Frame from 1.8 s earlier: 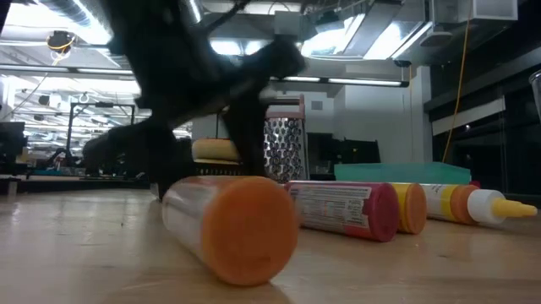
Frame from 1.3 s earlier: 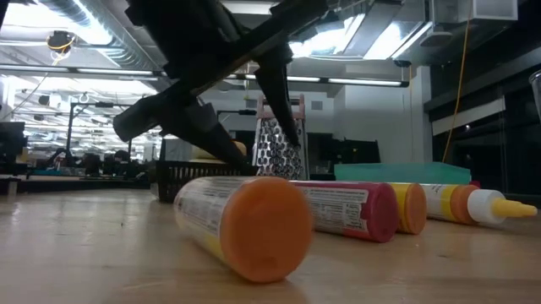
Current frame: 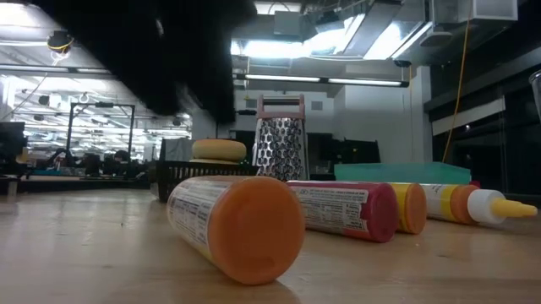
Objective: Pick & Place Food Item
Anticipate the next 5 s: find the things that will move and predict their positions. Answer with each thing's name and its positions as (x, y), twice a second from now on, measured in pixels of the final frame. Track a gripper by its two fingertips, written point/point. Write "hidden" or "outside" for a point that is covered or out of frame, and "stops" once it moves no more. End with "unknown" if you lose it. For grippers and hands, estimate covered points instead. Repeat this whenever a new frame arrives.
yellow icing bottle: (228, 222) (220, 216) (232, 216) (224, 215) (154, 134) (83, 53) hidden hidden hidden hidden hidden
robot's left gripper: (228, 118)/(182, 120) (230, 188)/(164, 222) (290, 180)/(236, 210) (304, 227)/(288, 247) (310, 82)/(313, 79) (145, 40)/(146, 21) outside outside outside stops

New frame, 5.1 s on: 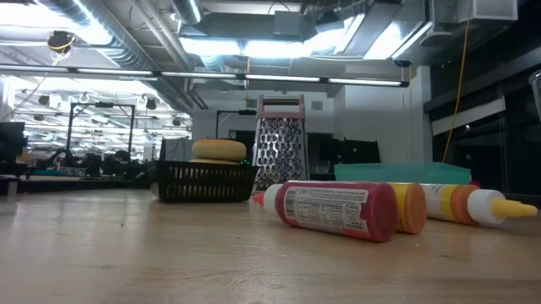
robot's left gripper: outside outside outside outside outside outside outside outside outside outside (244, 133)/(227, 137)

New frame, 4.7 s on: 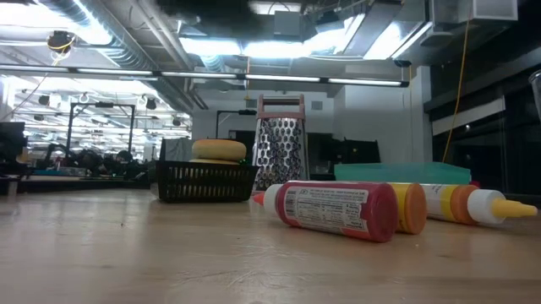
red icing bottle: (328, 209) (328, 209) (328, 209) (329, 209) (330, 209) (331, 193) (334, 114) (337, 36) (402, 9) (509, 17) hidden
yellow icing bottle: (369, 205) (369, 205) (369, 205) (369, 205) (369, 205) (369, 205) (371, 204) (373, 203) (375, 203) (377, 203) (380, 203)
robot's left gripper: (258, 24)/outside (258, 142)/(244, 150) (259, 184)/(242, 194) (280, 191)/(263, 205) (286, 205)/(268, 219) (296, 218)/(282, 230) (297, 161)/(289, 166) (336, 17)/(334, 12) (350, 31)/(350, 26) (515, 56)/(532, 50) outside

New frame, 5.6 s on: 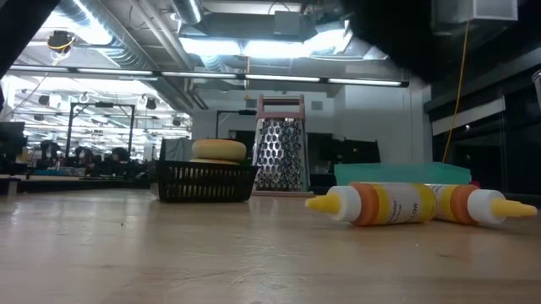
yellow icing bottle: (380, 203) (380, 203) (378, 203) (386, 127) (394, 51) hidden hidden hidden hidden hidden hidden
robot's left gripper: (445, 67)/(460, 61) (357, 130)/(376, 128) (344, 196)/(367, 204) (339, 221)/(351, 229) (354, 45)/(362, 37) outside outside outside outside outside outside

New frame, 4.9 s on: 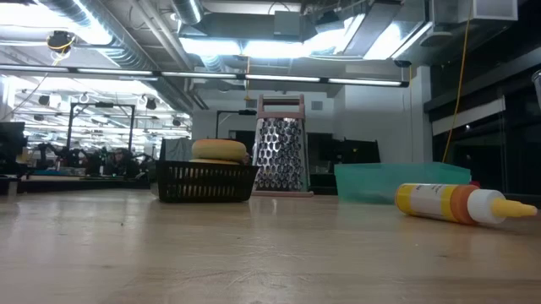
clear plastic container: (539, 93) (539, 93) (539, 93) (539, 93) (538, 98) (534, 120) stops
robot's left gripper: outside outside outside outside outside outside outside (346, 4)/(356, 3) (389, 74)/(377, 87) (400, 135)/(382, 152) (424, 165)/(397, 185)

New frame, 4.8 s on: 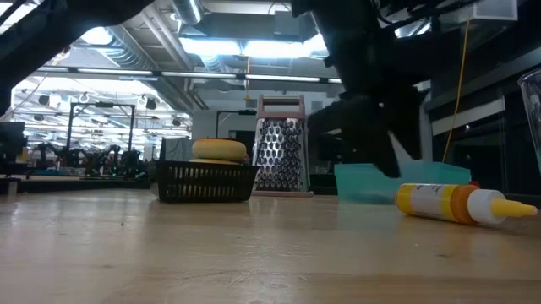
yellow icing bottle: (456, 203) (456, 203) (461, 203) (448, 176) (443, 138) (463, 73) hidden hidden hidden hidden hidden
clear plastic container: (536, 118) (536, 118) (536, 118) (536, 118) (536, 118) (536, 118) (536, 118) (536, 118) (536, 118) (529, 131) (527, 136)
robot's left gripper: (417, 152)/(396, 171) (424, 167)/(396, 187) (431, 197)/(400, 217) (419, 212)/(408, 221) (409, 150)/(405, 155) (437, 86)/(434, 86) (503, 31)/(503, 28) outside outside outside outside

